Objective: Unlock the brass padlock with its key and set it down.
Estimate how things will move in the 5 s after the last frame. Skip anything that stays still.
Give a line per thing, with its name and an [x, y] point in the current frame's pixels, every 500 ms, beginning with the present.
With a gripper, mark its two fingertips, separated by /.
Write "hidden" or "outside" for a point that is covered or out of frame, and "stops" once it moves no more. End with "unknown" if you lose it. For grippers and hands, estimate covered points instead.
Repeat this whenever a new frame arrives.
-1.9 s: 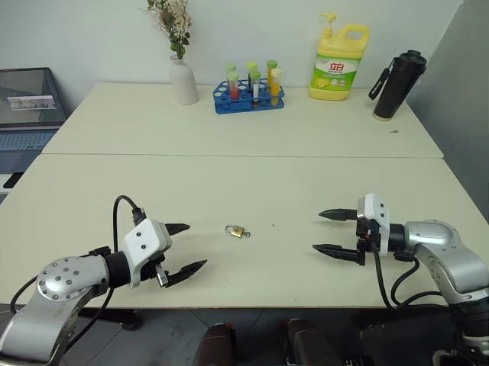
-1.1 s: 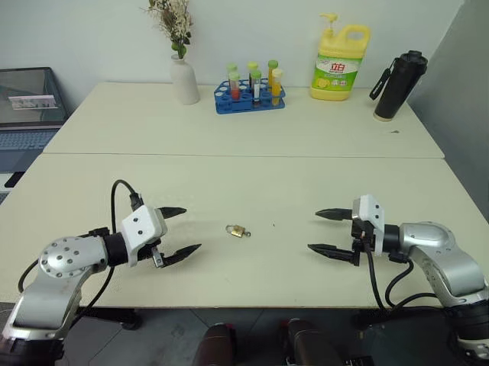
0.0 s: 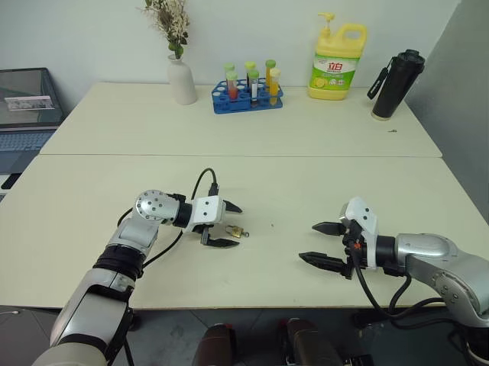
brass padlock: [235, 231] [234, 234] [257, 213] [270, 209] [272, 205] stops
small metal key: [245, 234] [244, 237] [268, 213] [282, 210] [284, 206] stops
left gripper: [243, 211]/[240, 243] [240, 230]/[238, 241] [263, 207]/[263, 218] [277, 203]/[276, 213] [280, 199]/[277, 210] stops
right gripper: [312, 227]/[298, 255] [314, 225]/[300, 252] [323, 216]/[309, 246] [306, 210]/[295, 235] [292, 202]/[282, 224] [282, 204]/[279, 210] [283, 204]/[282, 207] [279, 203]/[279, 204] [279, 201]/[279, 204] [281, 201]/[278, 209] [283, 201]/[276, 214]

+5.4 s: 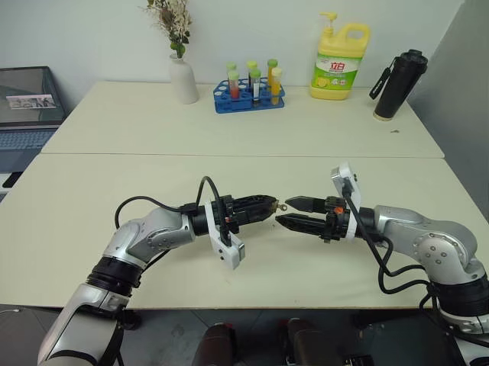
brass padlock: [270, 205] [271, 203] [270, 202] [270, 201] [272, 200] [271, 199] [272, 198] [272, 198] [273, 199] [275, 200] [276, 215]
left gripper: [277, 200]/[274, 210] [278, 197]/[274, 209] [277, 199]/[274, 212] [270, 190]/[276, 219] [256, 176]/[260, 193] [262, 184]/[262, 186] [267, 194]/[267, 197] [269, 196]/[269, 199] [269, 192]/[269, 195] [256, 196]/[256, 199] [240, 209]/[244, 244]
right gripper: [285, 201]/[275, 218] [276, 199]/[269, 211] [273, 201]/[267, 209] [273, 199]/[268, 206] [274, 197]/[270, 204] [273, 195]/[268, 204] [274, 195]/[268, 203] [275, 196]/[270, 203] [276, 197]/[271, 205] [278, 200]/[273, 208] [277, 215]/[273, 222]

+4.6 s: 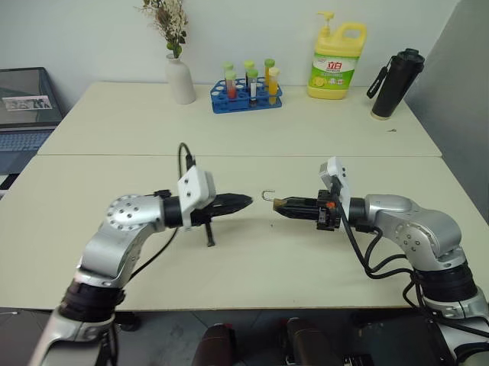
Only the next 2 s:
brass padlock: [276, 201] [276, 219] [277, 226] [277, 232] [278, 238]
left gripper: [252, 198]/[252, 201] [237, 211]/[242, 255] [233, 211]/[240, 252] [229, 211]/[237, 249] [225, 207]/[236, 244]
right gripper: [278, 201]/[274, 208] [277, 219]/[273, 226] [289, 218]/[286, 234] [302, 217]/[298, 242] [316, 212]/[312, 246]

